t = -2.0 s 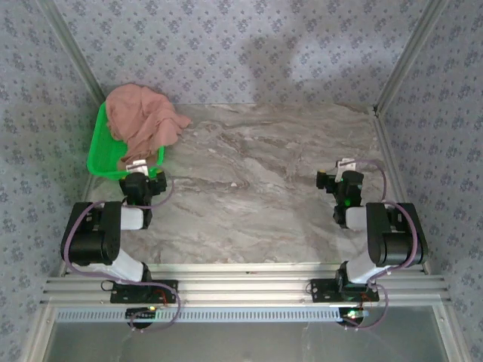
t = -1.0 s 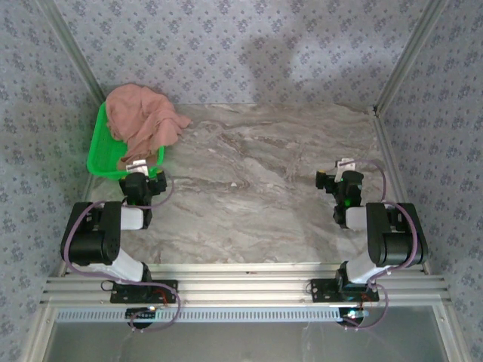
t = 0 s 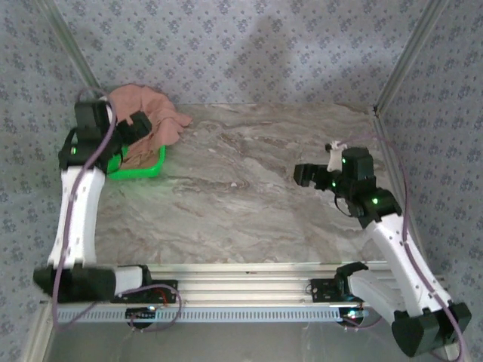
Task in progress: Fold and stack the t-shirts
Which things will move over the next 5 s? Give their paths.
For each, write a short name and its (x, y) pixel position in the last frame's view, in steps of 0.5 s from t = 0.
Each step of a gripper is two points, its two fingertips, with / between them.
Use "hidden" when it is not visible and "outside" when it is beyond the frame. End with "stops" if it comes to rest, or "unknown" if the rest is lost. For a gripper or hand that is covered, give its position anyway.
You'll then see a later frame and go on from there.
pink t-shirt: (143, 123) (145, 123) (146, 123) (148, 124) (144, 113) (184, 100) (239, 129) (244, 116) (252, 163) stops
robot's left gripper: (116, 139)/(142, 123) (127, 152)/(146, 136) (139, 159)/(154, 150) (140, 150)/(140, 150) (124, 85)/(124, 85) (168, 13)/(168, 13) (218, 22)/(218, 22) (250, 39)/(250, 39) (278, 146)/(278, 146) (261, 135)/(278, 129) (223, 174)/(241, 165)
robot's right gripper: (297, 169)/(323, 169) (252, 177)/(276, 173) (255, 180)/(280, 177) (271, 175)/(296, 173) (275, 172)/(300, 172) (281, 160)/(305, 163) (298, 145)/(321, 151) (309, 139)/(331, 147) (305, 153)/(325, 161) (272, 197)/(293, 199) (267, 202)/(288, 202)

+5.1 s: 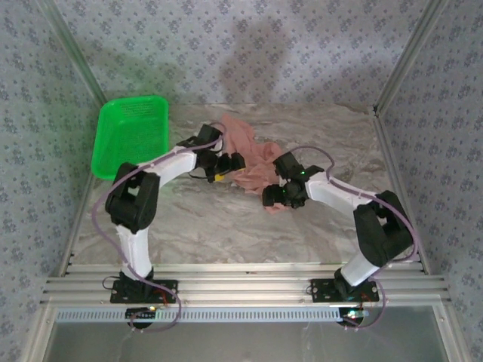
pink t-shirt: (254, 162) (250, 161) (251, 157) (260, 162) (258, 185) stops
robot's left gripper: (224, 177)/(242, 168) (236, 167)/(236, 167) (211, 111)/(212, 111) (218, 123)/(219, 123) (221, 143)/(222, 143) (226, 153)/(236, 151) (216, 152)/(233, 147) (195, 169)/(212, 162) (190, 177)/(208, 171) (190, 180)/(208, 174) (189, 189)/(206, 183)
robot's right gripper: (268, 202)/(288, 202) (274, 192)/(275, 192) (302, 170)/(303, 170) (314, 187)/(315, 187) (310, 205)/(311, 205) (313, 186)/(326, 195) (292, 236)/(300, 244) (291, 236)/(292, 237) (312, 222)/(312, 223) (317, 222)/(323, 224) (312, 222)/(322, 232)

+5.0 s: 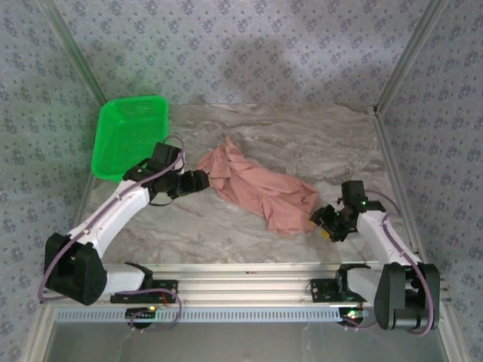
pink t-shirt: (258, 189) (258, 188) (257, 186) (256, 187) (256, 187) (256, 188) (256, 189) (257, 187) (256, 188) (257, 187) (261, 171)
robot's left gripper: (189, 189)/(206, 183) (188, 192)/(205, 185) (181, 194)/(198, 186) (184, 192)/(199, 183) (188, 192)/(203, 184) (200, 197)/(215, 191) (235, 208)/(251, 206) (276, 217)/(286, 216) (260, 219)/(260, 219) (262, 207)/(262, 207) (234, 190)/(240, 187)
robot's right gripper: (312, 222)/(322, 232) (310, 219)/(315, 229) (313, 208)/(313, 208) (312, 202)/(312, 203) (276, 222)/(277, 222) (278, 221)/(290, 225) (294, 221)/(303, 226) (303, 212)/(304, 213) (302, 194)/(311, 201) (304, 213)/(304, 213) (320, 159)/(320, 159)

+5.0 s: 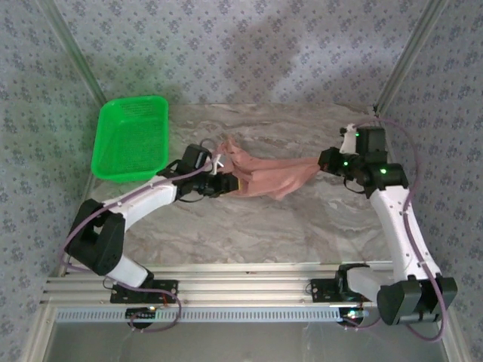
pink t-shirt: (261, 171) (265, 178) (260, 188) (248, 183) (247, 165) (250, 159) (252, 150) (249, 171) (245, 193) stops
robot's left gripper: (234, 190)/(240, 188) (237, 175)/(253, 168) (249, 177)/(257, 175) (220, 166)/(220, 166) (222, 139)/(222, 139) (214, 133)/(214, 133) (216, 92)/(216, 92) (215, 138)/(215, 138) (225, 163)/(225, 163) (216, 147)/(238, 145) (184, 199)/(205, 190)
robot's right gripper: (320, 159)/(320, 159) (305, 172)/(306, 172) (294, 175)/(294, 176) (308, 176)/(308, 176) (310, 162)/(311, 162) (308, 176)/(309, 176) (317, 135)/(317, 135) (311, 166)/(311, 167) (308, 190)/(308, 190) (308, 165)/(323, 175) (281, 234)/(290, 241)

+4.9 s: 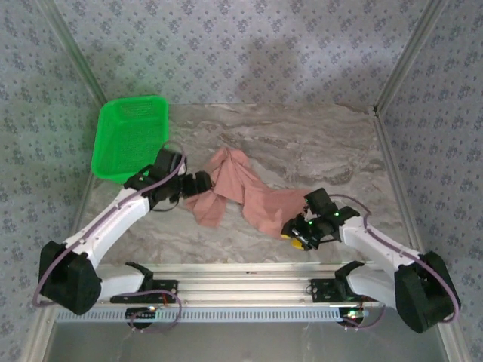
pink t-shirt: (245, 194) (245, 194) (244, 193) (243, 187) (269, 181) (297, 171) (285, 178) (274, 184) (264, 189) stops
robot's left gripper: (187, 191)/(208, 183) (171, 212)/(190, 201) (177, 224)/(195, 213) (191, 219)/(209, 211) (196, 216)/(199, 215) (191, 158)/(191, 158) (180, 130)/(180, 130) (179, 214)/(195, 206) (210, 170)/(222, 161) (206, 182)/(215, 170) (213, 182)/(220, 171)
robot's right gripper: (283, 235)/(292, 243) (280, 233)/(288, 239) (283, 232)/(283, 232) (307, 201)/(307, 202) (352, 153)/(353, 154) (380, 106)/(380, 107) (386, 107)/(387, 108) (364, 181)/(364, 182) (355, 193)/(355, 193) stops

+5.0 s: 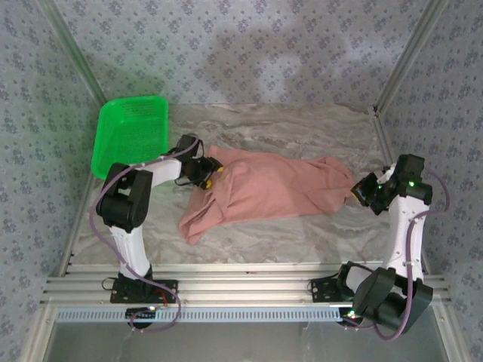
pink t-shirt: (264, 189) (264, 189) (264, 189) (263, 189) (257, 153) (277, 102) (277, 152) (266, 165) (256, 183) (252, 195) (252, 195)
robot's left gripper: (213, 182)/(221, 170) (217, 181)/(224, 171) (216, 178)/(223, 168) (219, 170)/(219, 170) (199, 78)/(199, 78) (179, 22)/(179, 22) (211, 106)/(211, 106) (165, 166)/(165, 166) (173, 224)/(173, 224) (171, 251)/(176, 246) (175, 258)/(183, 246)
robot's right gripper: (352, 192)/(353, 193) (352, 192)/(353, 193) (352, 192)/(352, 193) (350, 190)/(351, 190) (374, 114)/(374, 114) (416, 65)/(416, 65) (368, 159)/(368, 159) (362, 163)/(362, 163) (356, 184)/(356, 184) (354, 201)/(354, 202) (352, 201)/(352, 202)

